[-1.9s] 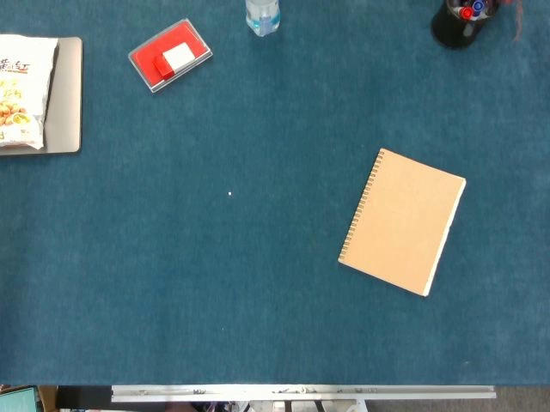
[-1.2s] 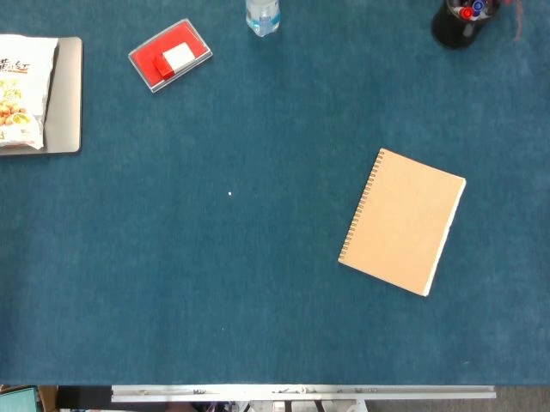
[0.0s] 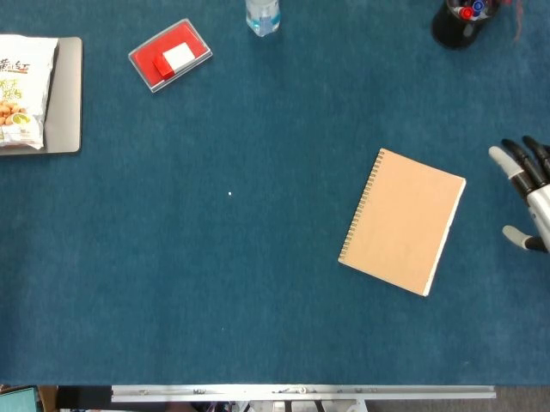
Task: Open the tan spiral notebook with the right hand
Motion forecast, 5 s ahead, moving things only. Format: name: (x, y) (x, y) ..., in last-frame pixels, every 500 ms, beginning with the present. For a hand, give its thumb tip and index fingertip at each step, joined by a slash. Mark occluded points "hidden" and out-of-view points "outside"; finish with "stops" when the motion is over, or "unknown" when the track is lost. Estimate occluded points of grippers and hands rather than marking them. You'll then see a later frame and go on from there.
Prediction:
tan spiral notebook: (402, 221) (402, 221) (402, 221) (401, 221) (397, 218) (390, 212) (388, 211) (388, 211) (389, 211) (391, 212) (401, 218)
right robot hand: (504, 229)/(491, 149) (475, 243)/(454, 168) (452, 248)/(429, 178) (440, 247)/(418, 176) (436, 242)/(417, 172) (432, 231)/(415, 166) (427, 229)/(410, 163) (426, 231)/(408, 166) (428, 230)/(411, 191) (430, 221)/(419, 204) (440, 223)/(431, 215)

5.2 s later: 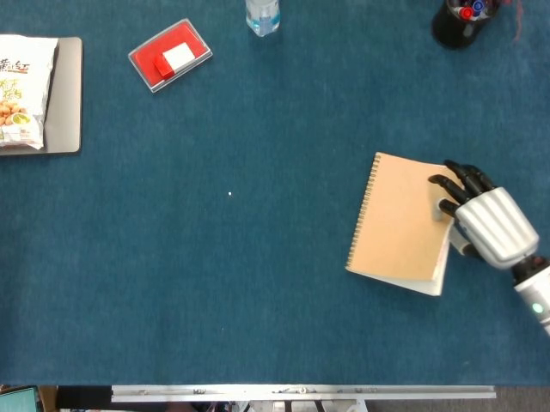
tan spiral notebook: (407, 222) (443, 239) (467, 245) (444, 238) (442, 236) (441, 235) (438, 233) (424, 231) (411, 226) (405, 226) (403, 226)
right robot hand: (446, 226)/(437, 218) (481, 237)/(473, 230) (499, 238)/(492, 231) (470, 229)/(461, 222) (459, 225)/(449, 218) (438, 217)/(430, 209) (413, 209)/(398, 190) (390, 208)/(352, 153) (367, 204)/(332, 148) (352, 201)/(320, 144) (348, 201)/(316, 141)

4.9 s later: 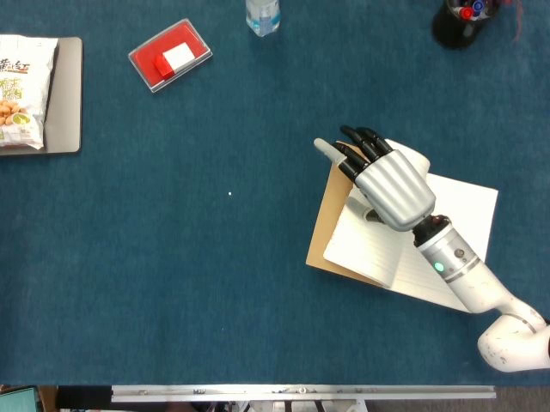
right robot hand: (348, 200)/(315, 141) (349, 199)/(320, 137) (352, 199)/(326, 135) (359, 203)/(333, 139) (362, 202)/(337, 137) (357, 200)/(333, 135) (357, 198)/(335, 131) (386, 197)/(369, 121) (445, 204)/(436, 124) (484, 213)/(479, 131) outside

